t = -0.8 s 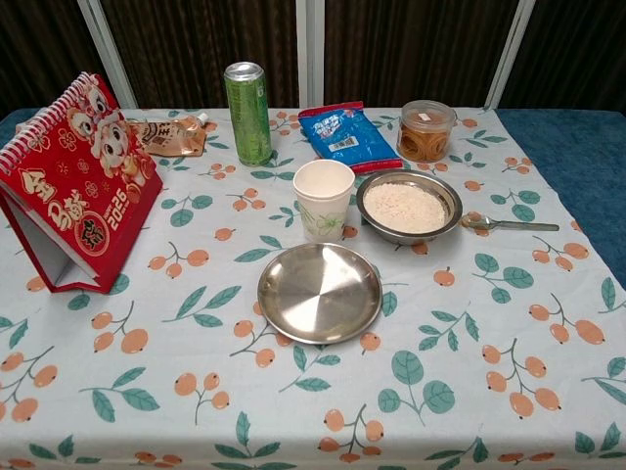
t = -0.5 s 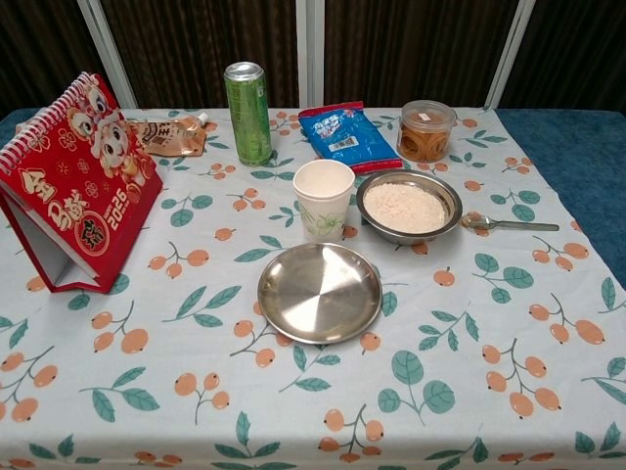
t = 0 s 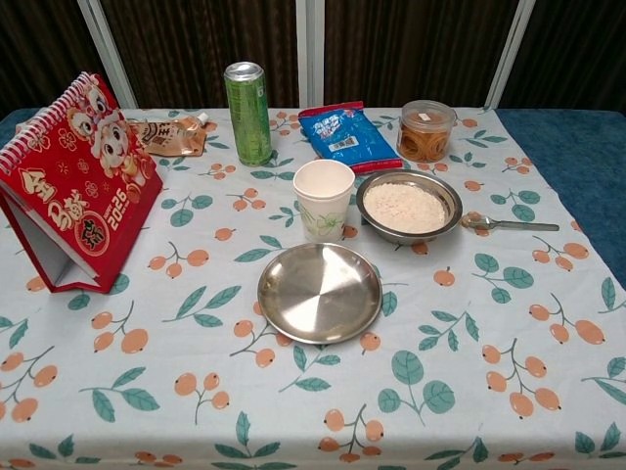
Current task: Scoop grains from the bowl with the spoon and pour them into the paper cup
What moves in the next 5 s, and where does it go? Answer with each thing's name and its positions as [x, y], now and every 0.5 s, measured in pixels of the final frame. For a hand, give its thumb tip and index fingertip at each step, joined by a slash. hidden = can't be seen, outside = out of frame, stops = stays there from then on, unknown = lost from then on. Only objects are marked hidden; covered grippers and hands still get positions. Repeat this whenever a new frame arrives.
metal spoon: [507, 224] [507, 224] [507, 224] [507, 224] [506, 224] [508, 219] [500, 183] [459, 179] [428, 186] [416, 185] [434, 181]
robot hand: outside [539, 220]/[537, 207] [534, 227]/[535, 214] [528, 232]/[533, 220] [524, 232]/[532, 223] [526, 228]/[537, 219] [522, 188]/[532, 177] [483, 175]/[488, 162] [451, 174]/[449, 165] [436, 176]/[435, 167] [455, 180]/[463, 168]

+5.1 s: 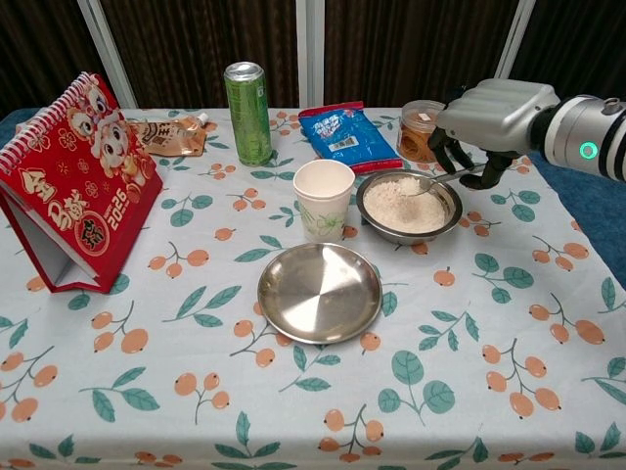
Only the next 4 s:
metal spoon: [439, 180] [423, 146] [362, 144] [341, 146] [336, 149] [331, 148] [338, 137] [335, 227] [319, 276]
robot hand: [461, 180]/[471, 168] [447, 147]/[456, 135] [387, 141]/[396, 128] [364, 132]/[366, 122] [350, 131]/[346, 123] [344, 129]/[337, 120] [364, 117]/[359, 107] [361, 212]/[360, 196] [351, 262]/[332, 241]

